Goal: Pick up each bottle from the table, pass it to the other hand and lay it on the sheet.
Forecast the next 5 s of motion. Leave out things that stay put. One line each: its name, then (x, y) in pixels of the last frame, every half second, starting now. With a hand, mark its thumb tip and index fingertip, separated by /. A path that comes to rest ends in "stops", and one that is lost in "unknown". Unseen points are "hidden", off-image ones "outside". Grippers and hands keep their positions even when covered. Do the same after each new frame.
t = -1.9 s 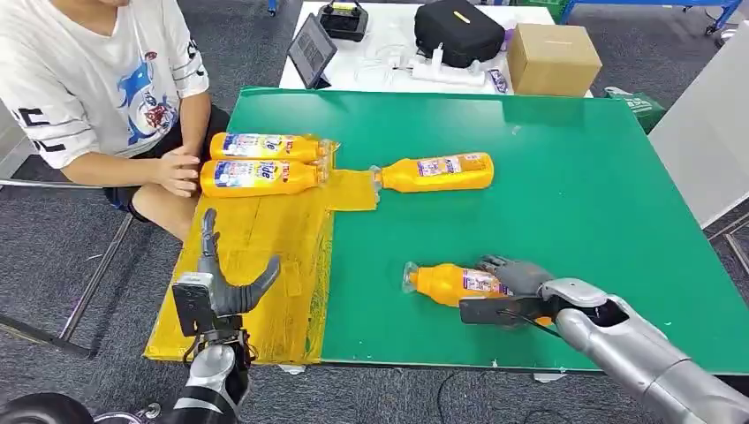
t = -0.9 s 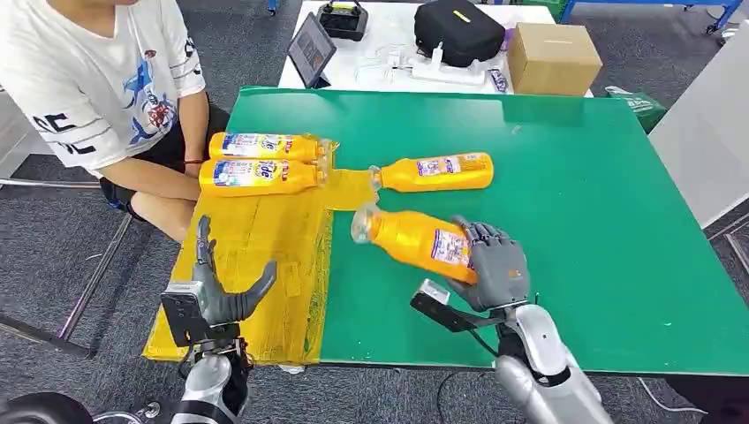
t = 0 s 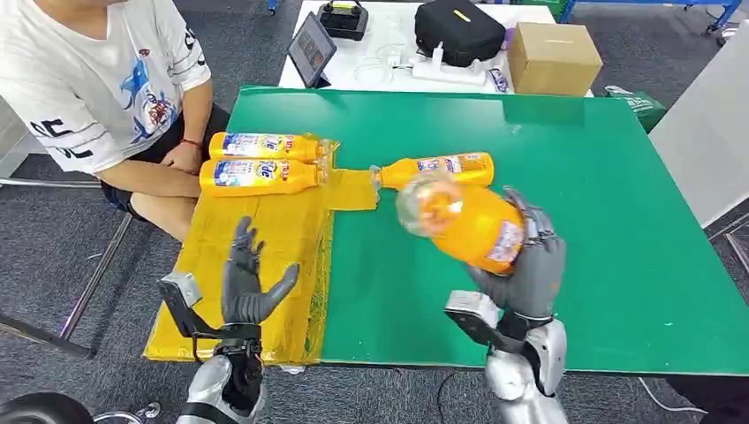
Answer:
orange detergent bottle: (468, 223) (441, 244) (413, 265) (356, 267) (323, 271) (309, 275) (302, 278) (301, 277) (301, 276) (281, 258) (256, 235)
orange detergent bottle: (434, 172) (434, 172) (434, 172) (434, 172) (434, 172) (434, 172) (434, 172) (434, 172) (434, 172) (443, 226) (454, 293)
left robot hand: (295, 266)/(247, 218) (315, 286)/(283, 223) (336, 307)/(320, 228) (339, 309)/(322, 233) (334, 309)/(317, 237) (327, 310)/(317, 236) (322, 308)/(314, 239) (327, 299)/(313, 242) (331, 290)/(312, 244) (307, 276)/(297, 229) (276, 260)/(279, 208)
right robot hand: (468, 268)/(507, 191) (427, 281)/(472, 227) (385, 294)/(438, 262) (345, 304)/(380, 261) (328, 317)/(345, 260) (317, 322)/(332, 263) (311, 324)/(324, 264) (308, 327)/(325, 260) (305, 330)/(325, 255) (376, 311)/(408, 223) (465, 287)/(511, 184)
human hand (person's left, red bracelet) on the right: (166, 162)/(178, 178) (167, 163)/(178, 180) (167, 164)/(179, 182) (185, 176)/(196, 188) (188, 167)/(199, 180) (197, 163)/(207, 174) (207, 162)/(220, 171) (232, 138)/(253, 146) (257, 115)/(286, 121) (307, 189)/(343, 199) (363, 287)/(406, 303)

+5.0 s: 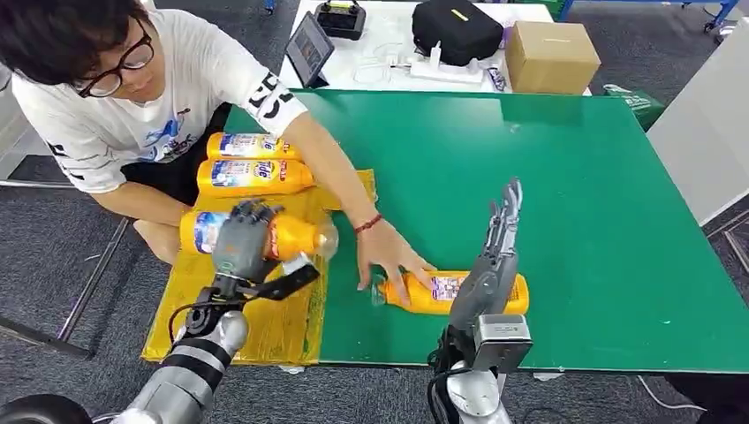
orange detergent bottle: (256, 235) (264, 246) (271, 257) (272, 260) (271, 259) (270, 259) (271, 259) (273, 260) (273, 260) (274, 260) (270, 219)
orange detergent bottle: (454, 293) (454, 293) (454, 293) (454, 293) (454, 293) (454, 293) (452, 284) (454, 276) (462, 272) (470, 268) (485, 222)
left robot hand: (276, 260)/(279, 208) (282, 263)/(288, 218) (287, 266)/(297, 228) (291, 271)/(292, 227) (266, 258)/(224, 214) (240, 245)/(157, 203) (256, 250)/(181, 205) (270, 250)/(201, 204) (277, 249)/(211, 203) (281, 249)/(217, 204) (299, 259)/(247, 206)
right robot hand: (465, 287)/(511, 184) (458, 290)/(499, 184) (451, 292)/(486, 184) (442, 293)/(469, 186) (423, 298)/(450, 207) (417, 304)/(442, 237) (451, 305)/(464, 246) (465, 303)/(471, 240) (475, 300)/(475, 243) (482, 295)/(480, 251) (480, 259)/(511, 213)
human hand (person's left, red bracelet) on the right: (363, 287)/(406, 303) (295, 223)/(323, 237) (227, 158)/(239, 170) (210, 148)/(221, 160) (208, 148)/(219, 160) (207, 148)/(217, 159) (207, 148)/(218, 159) (173, 127)/(181, 141) (181, 166)/(195, 172) (233, 255)/(260, 244) (174, 193)/(189, 199)

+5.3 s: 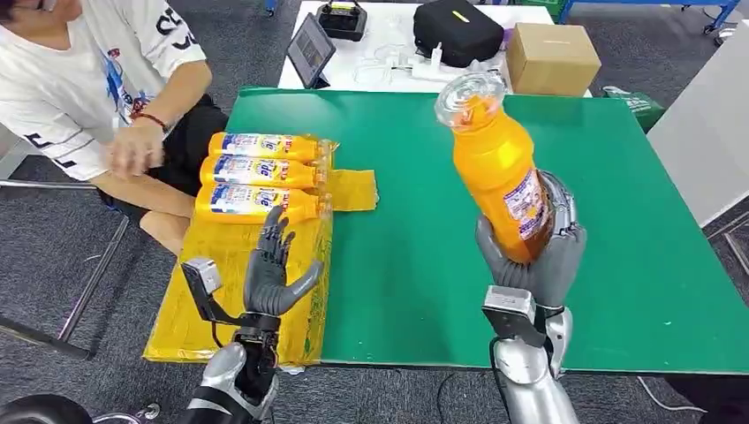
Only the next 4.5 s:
orange detergent bottle: (501, 173) (434, 213) (340, 268) (311, 278) (296, 283) (297, 280) (275, 249) (267, 249) (264, 260) (260, 265)
left robot hand: (320, 265)/(280, 207) (333, 290)/(313, 219) (340, 305)/(313, 239) (331, 304)/(312, 233) (327, 302)/(318, 240) (330, 293)/(314, 248) (308, 259)/(276, 215) (289, 268)/(278, 218) (277, 285)/(288, 237) (276, 289)/(287, 244)
right robot hand: (481, 221)/(543, 173) (429, 260)/(470, 209) (350, 312)/(369, 257) (326, 325)/(337, 267) (313, 331)/(321, 272) (304, 335)/(317, 259) (343, 294)/(384, 212) (418, 290)/(461, 190) (456, 299)/(510, 182) (465, 299)/(521, 179)
human hand (person's left, red bracelet) on the right: (115, 150)/(117, 173) (195, 158)/(204, 171) (207, 144)/(216, 156) stops

